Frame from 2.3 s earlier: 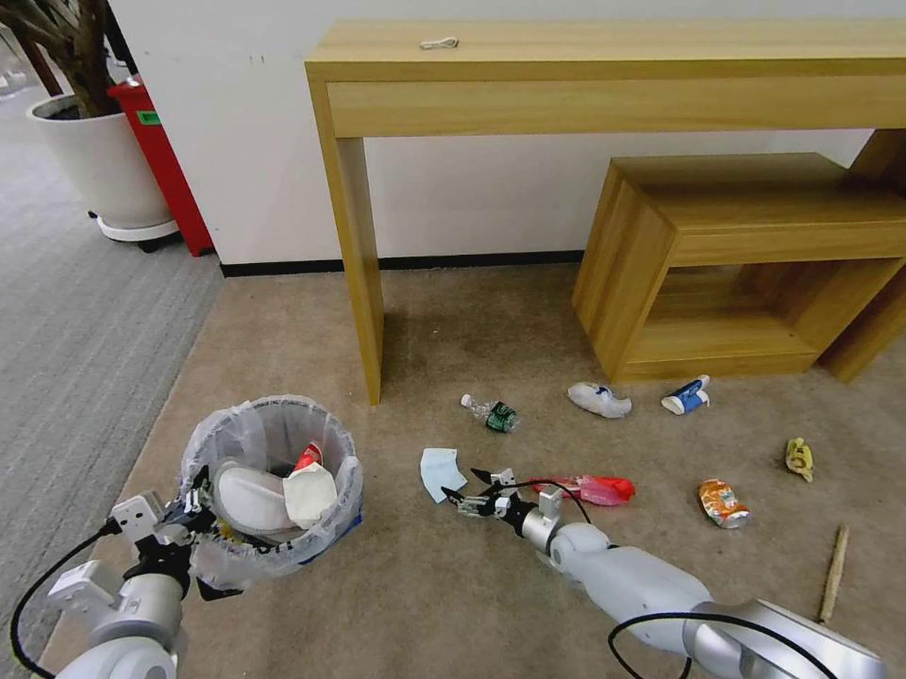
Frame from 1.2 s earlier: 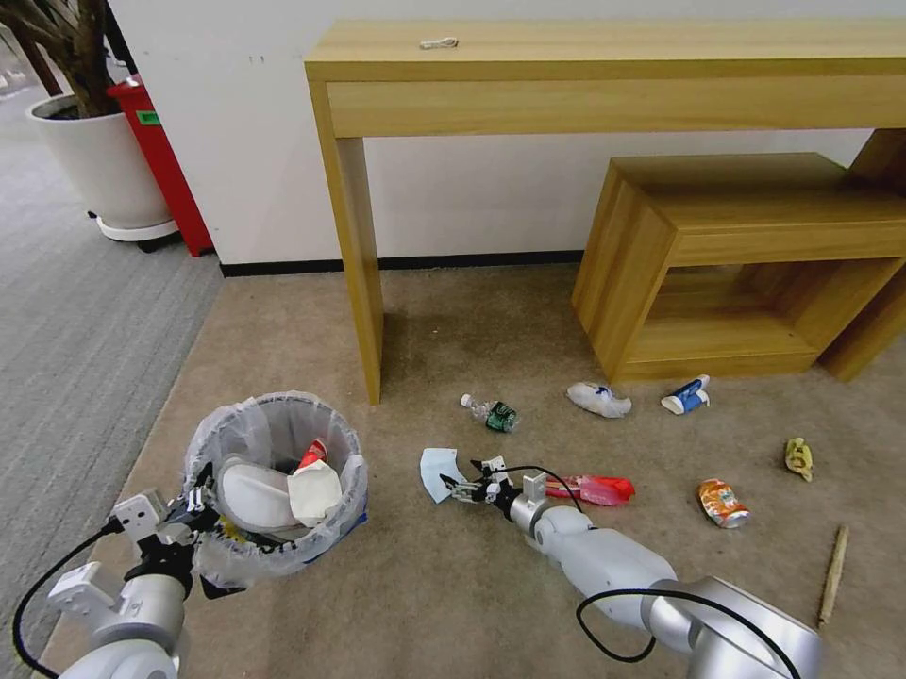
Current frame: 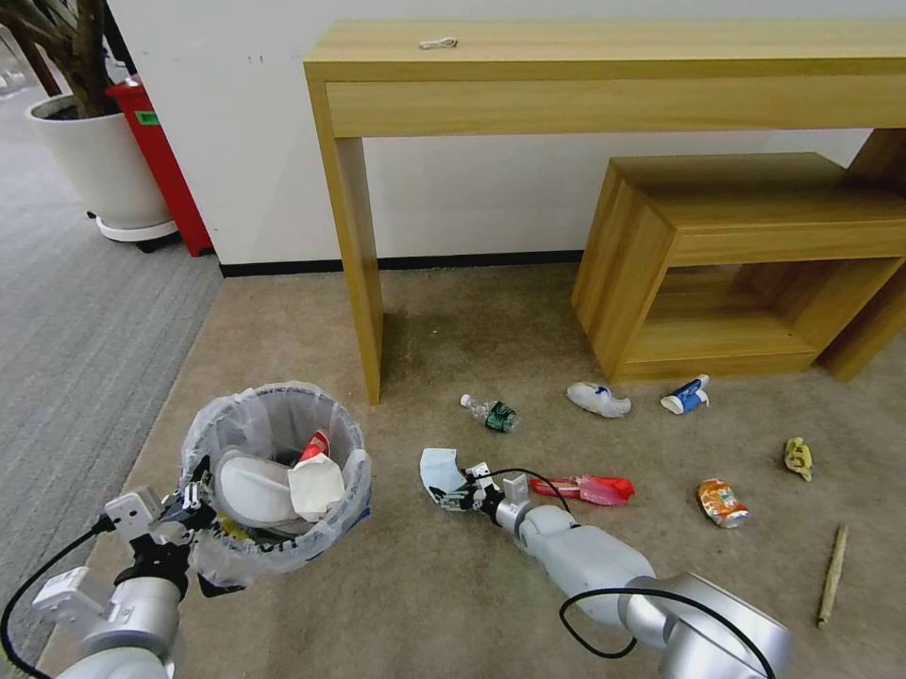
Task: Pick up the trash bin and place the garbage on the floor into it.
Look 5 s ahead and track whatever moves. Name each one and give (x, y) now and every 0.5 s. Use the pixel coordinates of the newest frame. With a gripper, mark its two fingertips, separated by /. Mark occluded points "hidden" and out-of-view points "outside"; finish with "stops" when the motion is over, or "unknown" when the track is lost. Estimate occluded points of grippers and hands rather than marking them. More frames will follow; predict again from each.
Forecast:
trash bin with plastic liner: (276, 482) (276, 479) (277, 478) (279, 478) (282, 483) (285, 488) (285, 485) (285, 474) (287, 464) (294, 461) (296, 461)
light blue face mask: (442, 474) (433, 474) (432, 476) (432, 478) (435, 435) (439, 392) (390, 375) (337, 390) (331, 427) (310, 436) (299, 474)
robot's left gripper: (207, 462)/(209, 461) (206, 458)/(209, 457) (207, 458)/(209, 457) (210, 459)/(212, 458) (209, 469)/(211, 468) (216, 470)/(218, 469) (225, 462)/(227, 461) (222, 443)/(224, 443) (229, 433)/(232, 432) (238, 429)/(240, 428) (237, 428)/(240, 427)
robot's right gripper: (463, 471)/(431, 489) (453, 477)/(422, 496) (446, 484)/(431, 495) (438, 491)/(438, 492) (424, 478)/(424, 478) (455, 430)/(455, 430) (402, 363)/(402, 363) (345, 409)/(345, 409) (345, 446)/(345, 446) (327, 451)/(327, 451) (333, 428)/(320, 453)

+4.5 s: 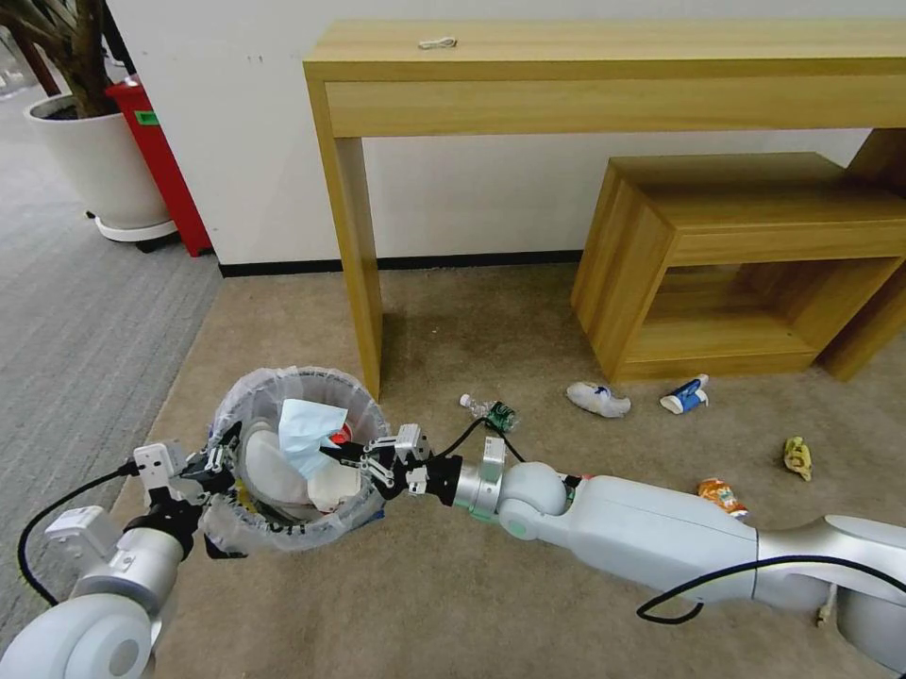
trash bin with plastic liner: (294, 461) (296, 461) (293, 464) (292, 467) (291, 469) stops
light blue face mask: (310, 436) (299, 474) (299, 484) (297, 491) stops
robot's left gripper: (238, 429)/(240, 428) (237, 428)/(240, 427) (233, 434)/(236, 434) (232, 436)/(234, 435) (233, 437)/(235, 436) (232, 442)/(235, 442) (230, 447)/(233, 446) (230, 446)/(233, 445) (230, 448)/(233, 447) (230, 451)/(233, 450) (224, 446)/(227, 445)
robot's right gripper: (327, 451)/(327, 451) (333, 428)/(320, 453) (381, 364)/(346, 406) (473, 319)/(431, 349) (561, 323)/(517, 353) (583, 382)/(542, 410) (624, 418)/(582, 442) (643, 445)/(603, 473) (660, 469)/(623, 501) (635, 480)/(603, 512) (622, 471)/(595, 498)

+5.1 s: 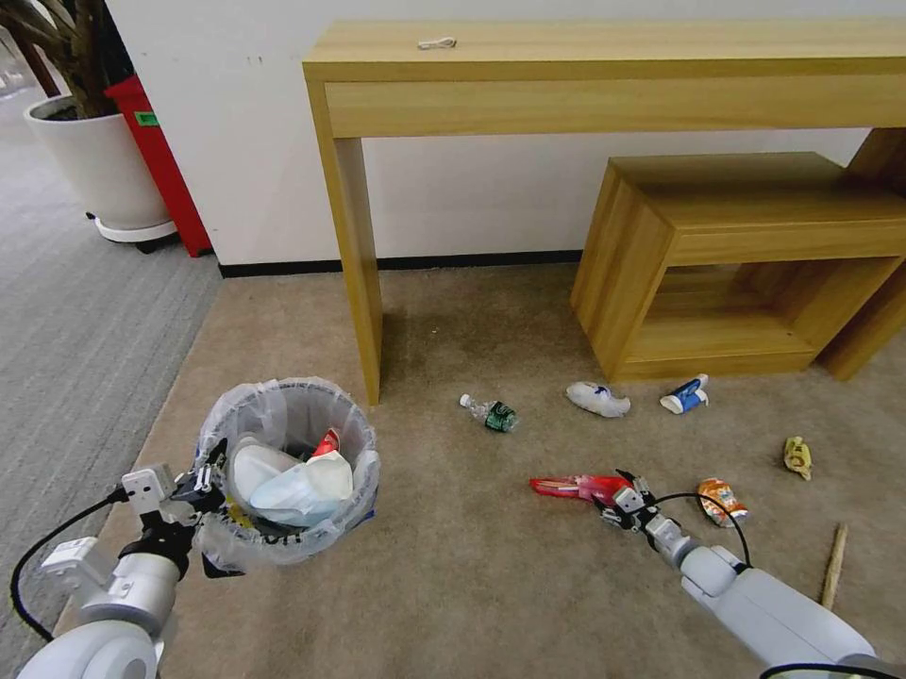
red snack wrapper: (583, 489) (582, 488) (571, 480) (559, 471) (511, 406) (460, 349) (361, 380) (325, 412) (330, 439) (328, 441) (334, 453)
robot's right gripper: (618, 472)/(594, 497) (605, 486)/(597, 494) (588, 480)/(588, 480) (568, 454)/(568, 454) (522, 395)/(522, 395) (453, 325)/(453, 325) (337, 349)/(337, 349) (317, 384)/(317, 385) (331, 417)/(328, 423) (350, 392)/(325, 427) (401, 347)/(355, 390)

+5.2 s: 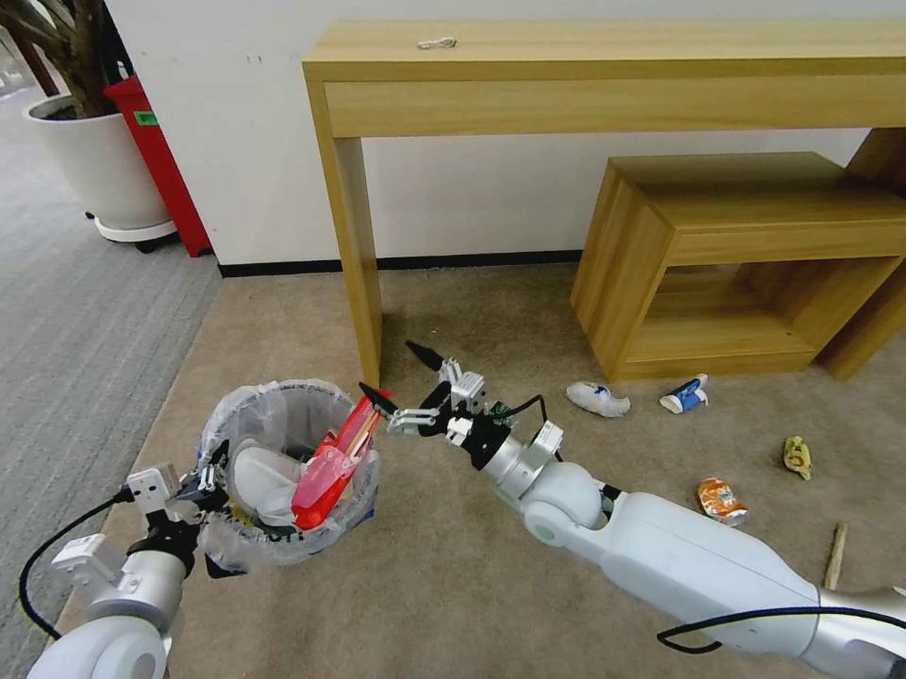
trash bin with plastic liner: (289, 474) (283, 479) (277, 484) stops
light blue face mask: (296, 501) (290, 505) (284, 508) stops
red snack wrapper: (338, 461) (333, 466) (329, 470) stops
clear water bottle with green label: (491, 413) (491, 413) (491, 413) (491, 413) (491, 413) (491, 413) (491, 413) (490, 414) (490, 422) (491, 431) (491, 437)
robot's left gripper: (226, 446)/(228, 445) (224, 447)/(226, 446) (216, 456)/(219, 456) (212, 459)/(215, 459) (212, 454)/(215, 453) (212, 457)/(215, 456) (210, 457)/(213, 456) (210, 459)/(213, 458) (211, 460)/(213, 459) (210, 461)/(212, 460) (215, 456)/(218, 456)
robot's right gripper: (408, 347)/(363, 389) (511, 301)/(459, 321) (647, 334)/(590, 341) (668, 373)/(611, 378) (655, 376)/(599, 382) (639, 368)/(584, 378) (629, 360)/(575, 371) (628, 359)/(573, 370) (625, 361)/(571, 373) (610, 368)/(559, 382) (604, 429)/(558, 439)

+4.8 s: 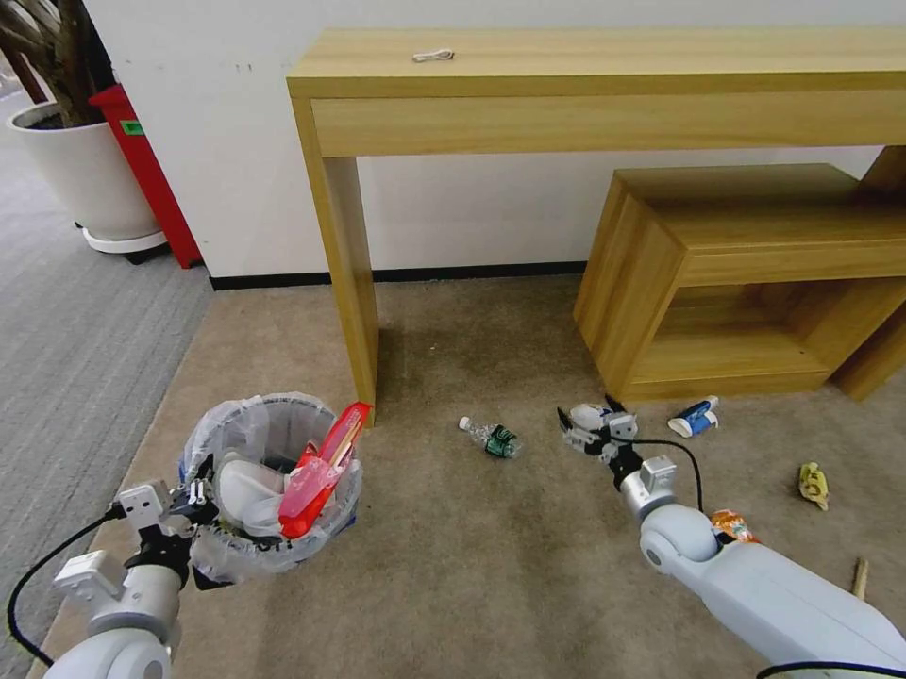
clear water bottle with green label: (491, 437) (491, 437) (491, 437) (491, 437) (491, 437) (492, 436) (495, 430) (507, 420) (513, 392) (483, 376) (399, 377)
robot's right gripper: (607, 397)/(560, 409) (601, 446)/(556, 455) (565, 445)/(524, 457) (531, 443)/(492, 457) (530, 436)/(493, 451) (520, 441)/(494, 453) (512, 449)/(501, 454) (531, 438)/(520, 443) (544, 422)/(533, 428) (500, 375)/(488, 383) (388, 361)/(376, 375)

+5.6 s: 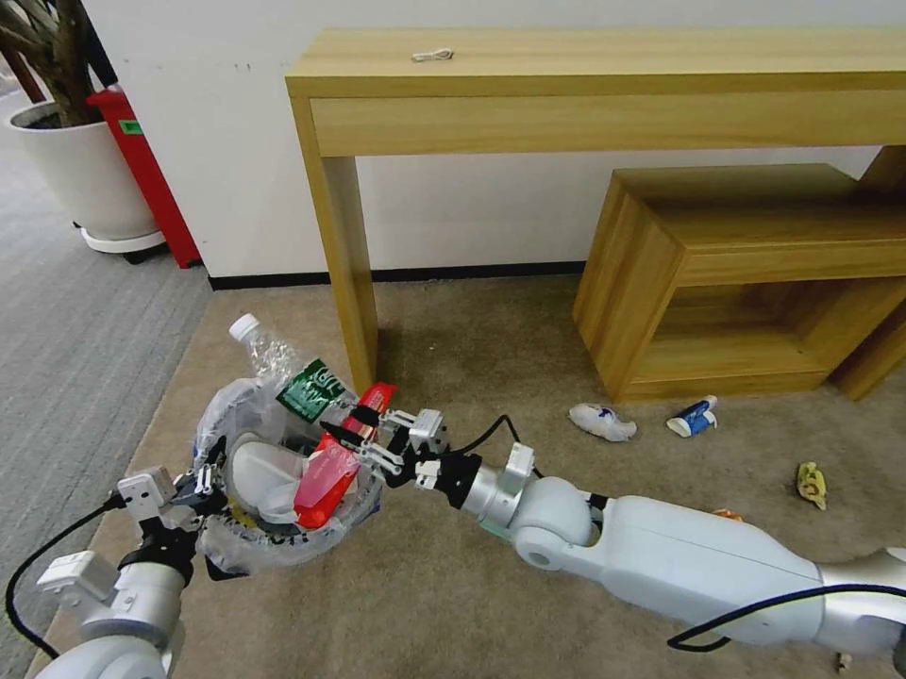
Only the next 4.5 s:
light blue face mask: (296, 501) (296, 502) (298, 505) (301, 508) (299, 504) (292, 510) (290, 518) (293, 522) (291, 528) (288, 535)
clear water bottle with green label: (297, 379) (282, 402) (285, 414) (286, 422) (284, 428) (288, 443) (291, 449) (290, 451) (290, 470) (289, 488)
robot's left gripper: (223, 443)/(225, 442) (227, 444)/(230, 443) (228, 442)/(230, 442) (231, 445)/(233, 445) (227, 438)/(230, 437) (233, 436)/(235, 435) (237, 441)/(239, 440) (238, 448)/(240, 447) (237, 465)/(239, 464) (235, 460)/(237, 459)
robot's right gripper: (341, 409)/(329, 425) (324, 427)/(312, 443) (334, 414)/(306, 452) (345, 399)/(302, 454) (338, 404)/(296, 461) (347, 426)/(308, 483) (354, 435)/(316, 493) (345, 426)/(306, 487) (345, 417)/(306, 480) (351, 417)/(312, 478)

